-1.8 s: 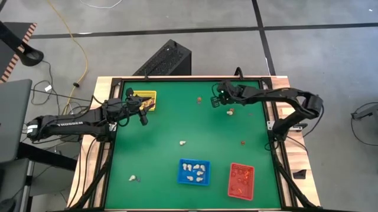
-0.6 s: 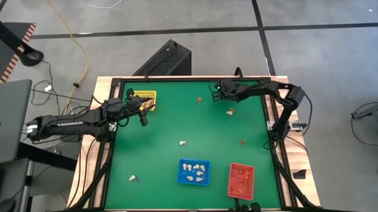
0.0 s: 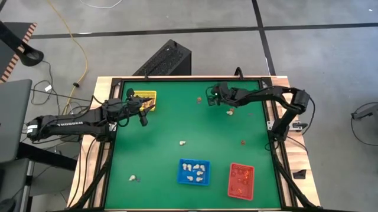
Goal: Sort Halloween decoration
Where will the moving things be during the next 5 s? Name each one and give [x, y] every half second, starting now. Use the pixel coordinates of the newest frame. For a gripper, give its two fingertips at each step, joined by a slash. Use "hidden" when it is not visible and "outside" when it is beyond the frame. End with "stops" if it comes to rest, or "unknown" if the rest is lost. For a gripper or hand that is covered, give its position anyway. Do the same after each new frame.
robot's right gripper: [218, 95]/[218, 95] [183, 96]/[183, 95] [148, 96]/[148, 95] [146, 97]/[148, 94] [178, 105]/[180, 99] [225, 115]/[229, 109] [242, 120]/[247, 116] [245, 114]/[250, 111] [241, 134]/[246, 131] [240, 144]/[246, 141] [240, 145]/[245, 142]

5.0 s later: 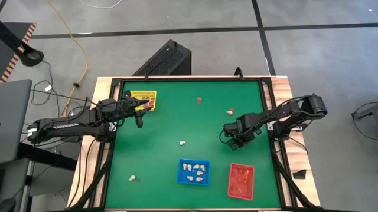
white ghost figure: [182, 143] [182, 143] [182, 143] [182, 143] [182, 143] [182, 143] [182, 143] hidden hidden [187, 173] [184, 174]
robot's left gripper: [150, 101]/[152, 106] [150, 101]/[152, 106] [150, 101]/[152, 107] [152, 105]/[154, 110] [175, 129]/[174, 135] [187, 140]/[186, 146] [184, 139]/[183, 144] [181, 142]/[181, 145] [190, 160]/[188, 163] [195, 158]/[191, 167] [195, 122]/[196, 130]
robot's right gripper: [240, 145]/[245, 142] [239, 146]/[242, 144] [232, 165]/[234, 163] [241, 172]/[245, 168] [224, 160]/[226, 156] [220, 148]/[221, 144] [220, 147]/[221, 143] [220, 147]/[221, 143] [219, 146]/[221, 141] stops

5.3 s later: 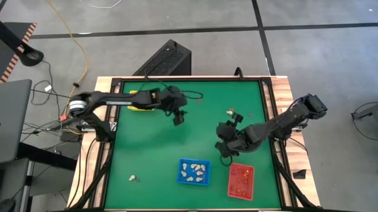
robot's left gripper: [186, 106]/[187, 113] [159, 98]/[161, 105] [152, 104]/[154, 113] stops
robot's right gripper: [217, 128]/[220, 124] [205, 102]/[208, 100] [198, 98]/[202, 96] [196, 99]/[201, 96] [198, 101]/[202, 98] [197, 101]/[201, 98] [197, 101]/[200, 99] [193, 106]/[196, 104] [187, 127]/[189, 124] [221, 160]/[222, 156] [242, 177]/[246, 174]

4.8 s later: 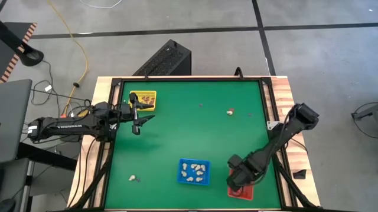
small purple decoration: [250, 114] [250, 114] hidden hidden hidden hidden hidden hidden [146, 99] stops
robot's left gripper: [153, 106]/[154, 115] [153, 107]/[154, 115] [154, 107]/[154, 115] [154, 107]/[154, 115] [154, 107]/[155, 116] [154, 107]/[155, 116] [154, 107]/[155, 116] [154, 107]/[155, 116] [153, 107]/[154, 115] [151, 106]/[152, 115] [153, 118]/[152, 127]
robot's right gripper: [239, 178]/[242, 175] [241, 177]/[246, 171] [240, 131]/[245, 127] [247, 113]/[253, 112] [247, 116]/[251, 115] [246, 116]/[246, 116] [220, 120]/[220, 120] [170, 114]/[170, 114] [148, 98]/[148, 97] [149, 97]/[151, 95] [181, 109]/[182, 104]

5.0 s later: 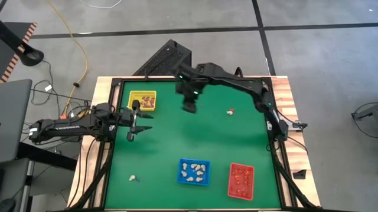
white ghost figure: [132, 177] [132, 177] [132, 177] [132, 177] [132, 177] [132, 177] [132, 177] hidden hidden [138, 171] [156, 169]
robot's left gripper: [153, 118]/[152, 127] [157, 142]/[154, 149] [179, 129]/[178, 137] [202, 102]/[201, 109] [196, 99]/[195, 105] [163, 113]/[165, 119] [130, 151]/[133, 158] [134, 171]/[134, 178] [132, 176]/[132, 183] [131, 172]/[131, 173] [175, 158]/[175, 158]
robot's right gripper: [181, 109]/[182, 104] [212, 144]/[209, 138] [220, 152]/[219, 145] [223, 149]/[221, 142] [223, 149]/[222, 142] [223, 148]/[222, 141] [224, 149]/[223, 142] [218, 139]/[218, 132] [218, 138]/[218, 131] [218, 138]/[218, 131] [216, 135]/[216, 129]

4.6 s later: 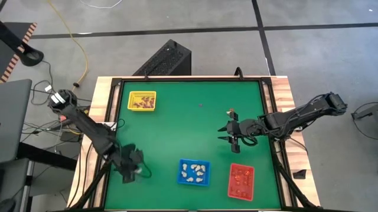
white ghost figure: [138, 171] [161, 169] [184, 167] [188, 167] stops
robot's left gripper: [138, 169]/[138, 169] [181, 161]/[181, 161] [195, 168]/[194, 171] [159, 169]/[158, 175] [139, 179]/[138, 185] [140, 180]/[139, 186] [138, 179]/[138, 181] [151, 157]/[151, 158] [147, 163]/[147, 165] [143, 168]/[142, 174] [142, 168]/[141, 173]

